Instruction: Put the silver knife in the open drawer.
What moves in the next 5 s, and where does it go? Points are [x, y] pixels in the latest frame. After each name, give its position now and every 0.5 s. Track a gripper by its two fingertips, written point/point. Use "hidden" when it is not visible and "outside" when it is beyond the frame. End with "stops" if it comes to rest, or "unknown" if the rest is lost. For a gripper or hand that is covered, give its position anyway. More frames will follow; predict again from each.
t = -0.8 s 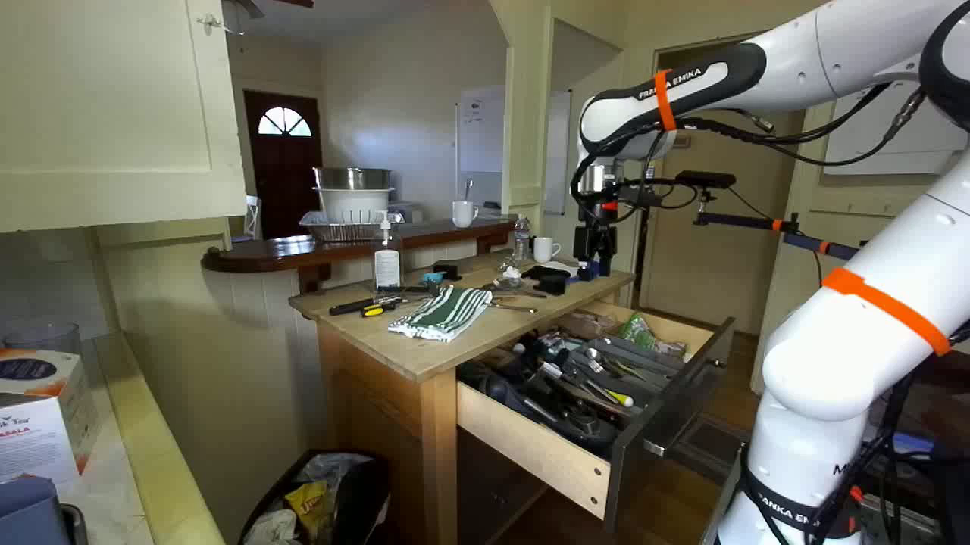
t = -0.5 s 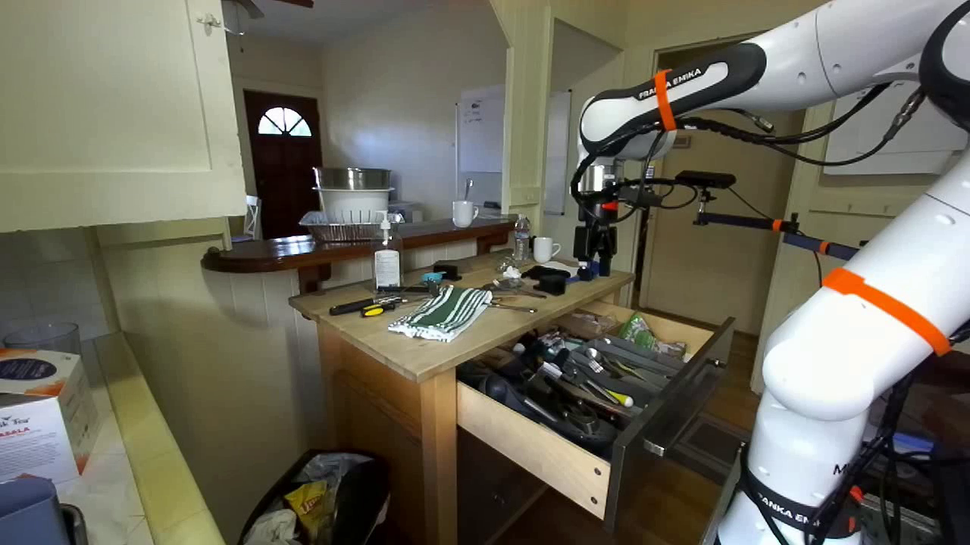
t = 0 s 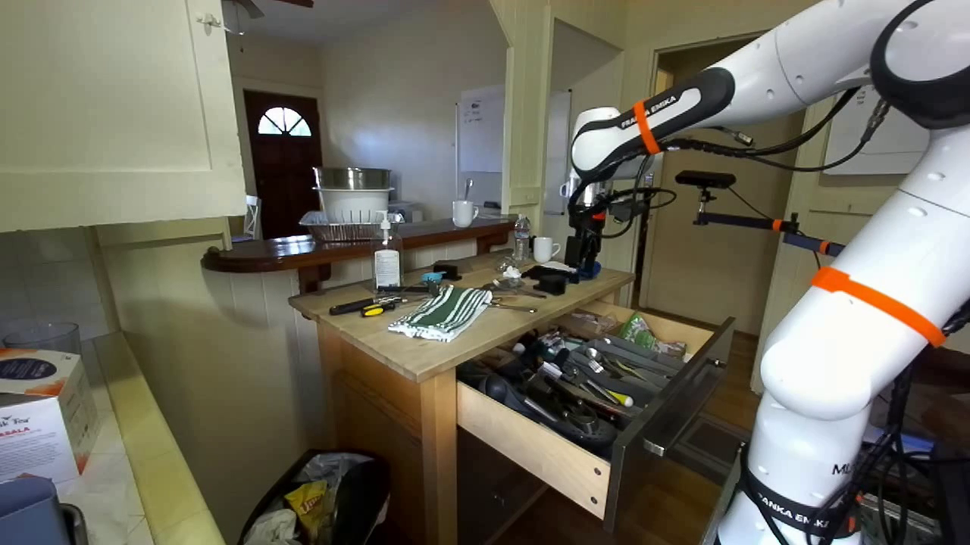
silver knife: [509, 307] [509, 307] [509, 307] [509, 307] [509, 307] [509, 307] [509, 307] [511, 306] [520, 306] [547, 312] [590, 317]
gripper: [589, 273]/[576, 283] [542, 282]/[536, 296] [519, 291]/[514, 304] [516, 292]/[509, 303] [513, 295]/[506, 306] [503, 299]/[499, 310] [496, 305]/[494, 311] [498, 308]/[497, 310] [511, 305]/[510, 307] [538, 312]/[537, 314] [603, 318]/[601, 320]

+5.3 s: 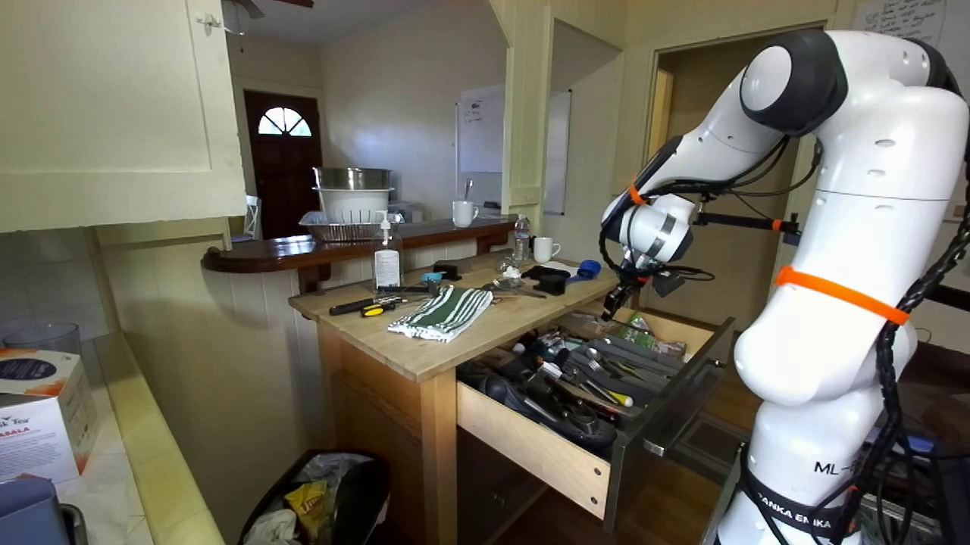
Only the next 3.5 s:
silver knife: [611, 321] [625, 330] [640, 338] [652, 347] [635, 350] [629, 358] stops
gripper: [607, 319]/[604, 321] [622, 336]/[620, 337] [646, 350]/[643, 351] [651, 347]/[648, 347] [633, 347]/[630, 348] [627, 357]/[624, 358] [631, 345]/[624, 350] [599, 283]/[586, 286]

